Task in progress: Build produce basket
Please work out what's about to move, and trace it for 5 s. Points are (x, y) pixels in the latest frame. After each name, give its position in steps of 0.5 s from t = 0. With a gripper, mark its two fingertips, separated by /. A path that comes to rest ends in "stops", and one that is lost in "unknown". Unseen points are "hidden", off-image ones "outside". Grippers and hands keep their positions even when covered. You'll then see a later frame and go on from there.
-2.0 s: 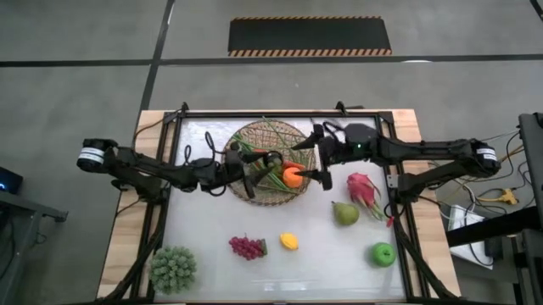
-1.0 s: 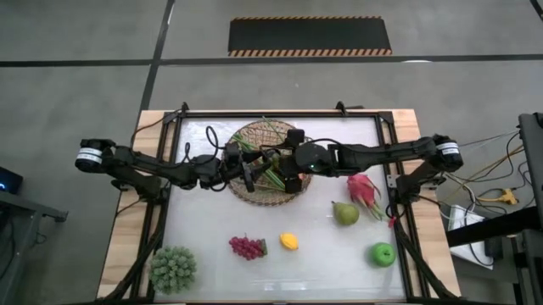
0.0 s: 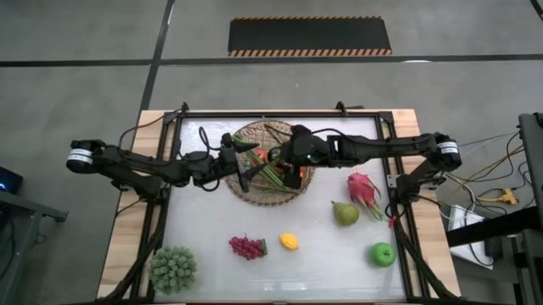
dark mangosteen: (276, 156) (265, 160) (255, 164) (247, 166) (248, 172) stops
robot's left gripper: (259, 145)/(266, 163) (249, 138)/(256, 157) (238, 138)/(246, 156) (229, 136)/(238, 155) (228, 136)/(237, 155) (231, 138)/(239, 156) (238, 143)/(244, 162) (238, 146)/(245, 166) stops
robot's right gripper: (275, 163)/(279, 149) (270, 163)/(276, 152) (252, 168)/(259, 160) (244, 168)/(251, 160) (243, 169)/(252, 159) (251, 169)/(258, 156) (280, 204)/(281, 185) (294, 238)/(295, 218) (292, 248)/(294, 229) stops

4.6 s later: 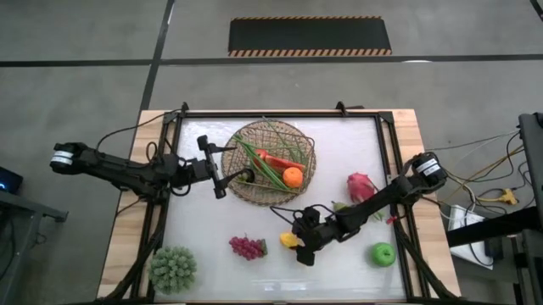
yellow lemon: (288, 241) (286, 239) (283, 238) (280, 237) (269, 192) (265, 171) (264, 170) (262, 178) stops
robot's right gripper: (290, 248)/(293, 231) (289, 247)/(292, 231) (289, 244)/(290, 236) (283, 243)/(284, 235) (275, 196)/(275, 187) (268, 171)/(268, 164) (267, 172)/(267, 164) (266, 173)/(266, 161) (270, 168)/(270, 160) (289, 194)/(289, 189) (329, 204)/(331, 202)

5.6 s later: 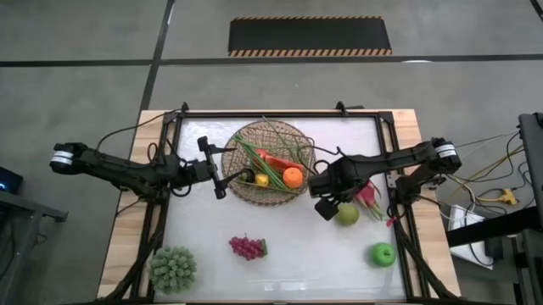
green pear: (345, 213) (346, 213) (345, 214) (326, 215) (306, 215) (287, 215) (280, 208) (273, 202) (274, 202) (274, 201) (274, 195)
robot's left gripper: (238, 150)/(244, 169) (238, 150)/(244, 170) (238, 150)/(244, 170) (238, 150)/(244, 170) (238, 150)/(244, 170) (238, 151)/(244, 171) (239, 163)/(240, 185) (253, 180)/(249, 202) (274, 189)/(270, 209) (274, 195)/(272, 205) (274, 191)/(273, 200)
robot's right gripper: (333, 210)/(346, 198) (338, 219)/(353, 205) (339, 221)/(353, 208) (338, 221)/(351, 210) (326, 227)/(332, 213) (291, 225)/(290, 207) (274, 220)/(271, 200) (275, 212)/(274, 192) (275, 212)/(275, 191) (275, 211)/(275, 190) (277, 208)/(278, 184)

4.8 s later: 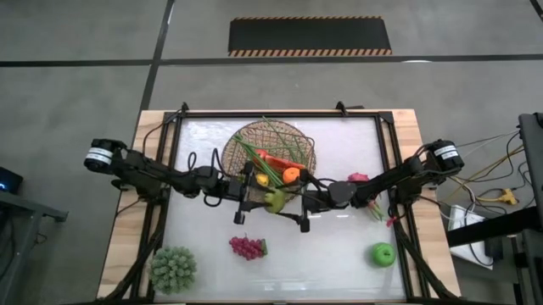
green pear: (274, 201) (273, 183) (267, 162) (271, 165) stops
robot's left gripper: (274, 195)/(272, 204) (275, 174)/(275, 183) (268, 149)/(270, 156) (275, 155)/(278, 161) (277, 159)/(280, 166) (276, 158)/(280, 167) (275, 153)/(279, 167) (265, 150)/(269, 165) (255, 149)/(258, 165) stops
robot's right gripper: (275, 211)/(275, 187) (286, 195)/(290, 171) (288, 195)/(291, 172) (288, 195)/(291, 172) (288, 195)/(292, 172) (288, 193)/(292, 171) (288, 189)/(295, 168) (291, 183)/(301, 164) (316, 163)/(331, 149) (344, 176)/(360, 165) (348, 187)/(365, 176)

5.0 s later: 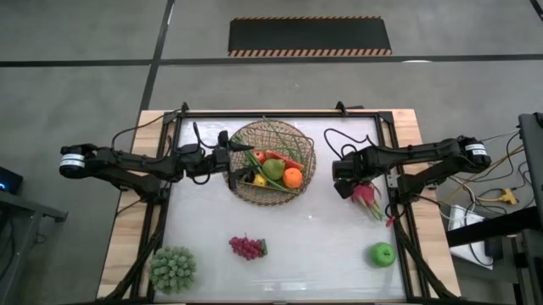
pink dragon fruit: (363, 192) (367, 194) (366, 191) (360, 185) (334, 162) (301, 144) (283, 136) (279, 140) (277, 144) stops
robot's left gripper: (254, 148)/(258, 165) (254, 148)/(258, 165) (254, 148)/(258, 165) (254, 148)/(258, 165) (254, 147)/(258, 164) (252, 142)/(257, 160) (246, 133)/(253, 150) (241, 133)/(248, 150) stops
robot's right gripper: (348, 187)/(365, 176) (356, 190)/(372, 179) (355, 189)/(366, 182) (348, 181)/(357, 174) (331, 160)/(340, 151) (301, 150)/(305, 137) (282, 142)/(286, 129) (277, 144)/(281, 133) (276, 148)/(279, 137) (276, 151)/(279, 138) (281, 151)/(287, 132)

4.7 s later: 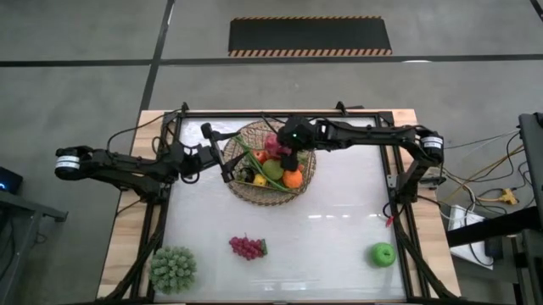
robot's left gripper: (241, 133)/(248, 150) (243, 136)/(249, 153) (253, 170)/(251, 188) (257, 209)/(254, 226) (254, 236)/(249, 252) (253, 243)/(249, 254) (248, 246)/(247, 249) (248, 242)/(247, 247) (250, 241)/(249, 245) (253, 240)/(250, 250) (251, 246)/(249, 253)
robot's right gripper: (277, 153)/(282, 136) (287, 154)/(292, 136) (298, 183)/(298, 163) (307, 193)/(305, 172) (309, 196)/(307, 175) stops

